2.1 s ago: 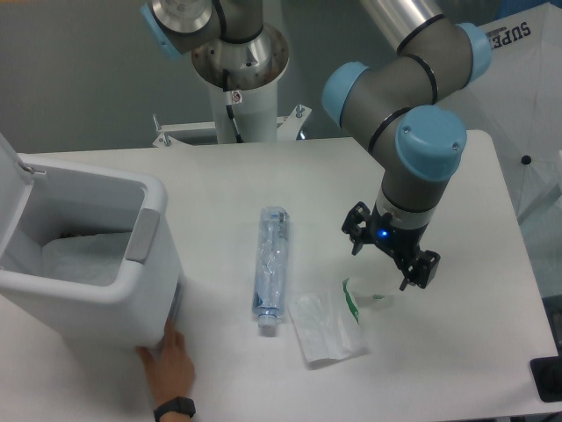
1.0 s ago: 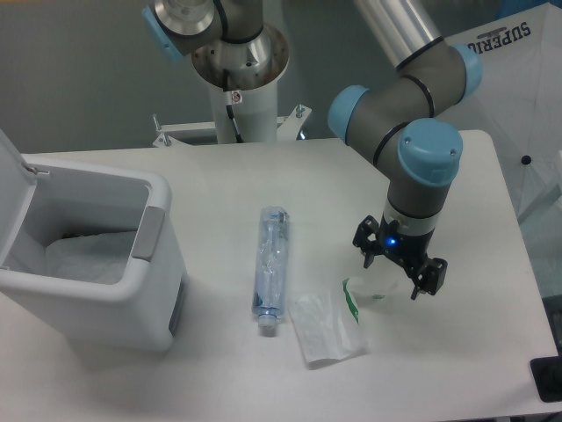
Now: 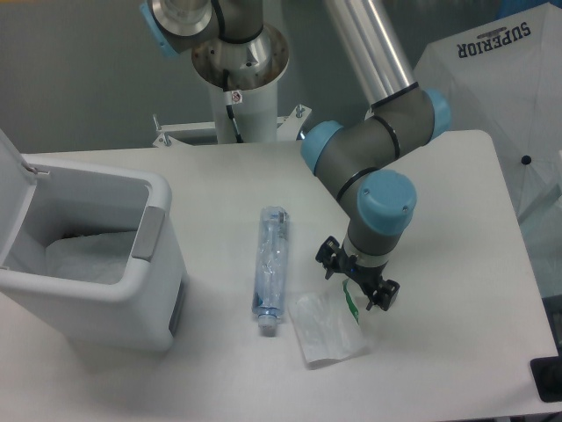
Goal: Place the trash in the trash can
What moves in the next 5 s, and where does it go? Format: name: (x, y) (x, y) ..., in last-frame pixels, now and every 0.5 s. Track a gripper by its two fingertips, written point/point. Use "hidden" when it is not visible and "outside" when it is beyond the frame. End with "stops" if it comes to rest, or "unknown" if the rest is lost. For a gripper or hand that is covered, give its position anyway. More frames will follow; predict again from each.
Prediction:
white plastic wrapper with green print: (334, 322) (332, 322) (330, 322) (341, 343) (335, 360) (263, 327) (177, 256) (103, 238) (84, 235) (105, 251) (104, 252)
gripper: (369, 305)/(330, 277) (339, 296)/(339, 296) (349, 305)/(349, 305) (371, 318)/(371, 318) (355, 339)/(355, 339) (268, 310)/(268, 310) (184, 237)/(184, 237) (111, 228)/(111, 228) (84, 224)/(82, 222) (107, 234)/(64, 189) (169, 244)/(117, 203)

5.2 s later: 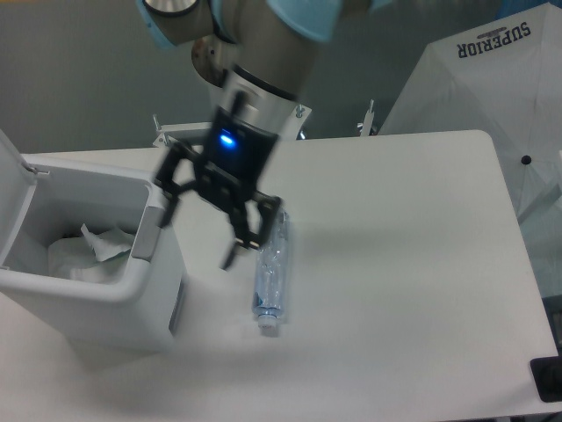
clear plastic water bottle: (271, 268) (271, 268) (271, 268) (271, 268) (271, 268) hidden hidden (271, 268) (271, 268) (268, 274) (254, 302)
gripper: (222, 261)/(165, 223) (307, 347)/(247, 316) (320, 368)/(264, 346) (311, 369)/(258, 354) (305, 353)/(255, 340) (296, 339)/(248, 325) (287, 331)/(240, 319) (279, 323)/(246, 315) (264, 318)/(257, 317) (263, 318)/(262, 317) (255, 333)/(254, 333)

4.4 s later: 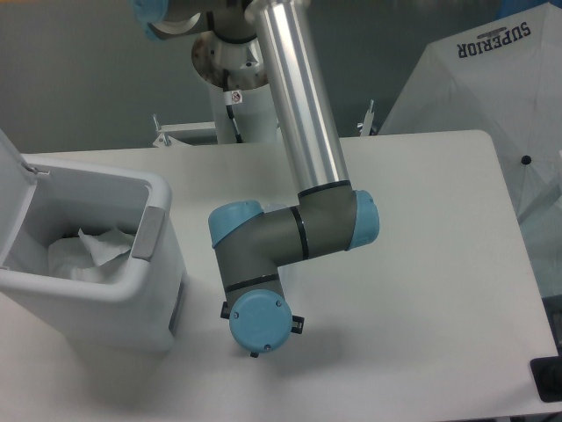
clear plastic water bottle: (271, 268) (257, 295) (243, 323) (202, 303) (155, 271) (96, 218) (63, 208) (68, 219) (92, 249) (108, 269) (109, 269)
gripper: (264, 317)/(263, 316) (259, 324)/(258, 324) (244, 371)/(243, 371) (218, 345)/(217, 344) (149, 279)/(148, 278) (86, 201)/(85, 200) (38, 196)/(37, 195) (47, 211)/(45, 207) (86, 244)/(38, 179) (158, 250)/(105, 191) (298, 275)/(239, 234)

